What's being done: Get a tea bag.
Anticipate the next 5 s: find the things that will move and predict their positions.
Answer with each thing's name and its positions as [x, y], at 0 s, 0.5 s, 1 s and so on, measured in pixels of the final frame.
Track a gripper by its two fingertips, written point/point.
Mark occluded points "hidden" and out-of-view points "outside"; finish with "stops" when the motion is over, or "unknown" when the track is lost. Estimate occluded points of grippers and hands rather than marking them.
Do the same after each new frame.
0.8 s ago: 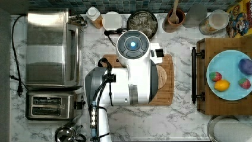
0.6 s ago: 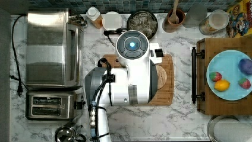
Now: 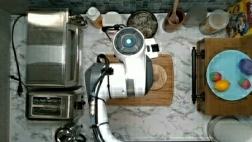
gripper: [134, 61]/[131, 59] [139, 51]/[135, 49] [149, 46]/[136, 35] [152, 34]/[137, 20] [150, 26]/[136, 13] [151, 26]/[137, 13] [153, 29]/[139, 17] [148, 26]/[135, 15] [146, 22]/[140, 16] [145, 22]/[143, 19] [147, 19]/[144, 16]

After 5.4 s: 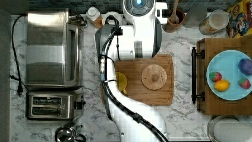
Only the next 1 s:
gripper: [143, 26]/[140, 24] [138, 41]/[135, 39] [139, 60]/[136, 58]

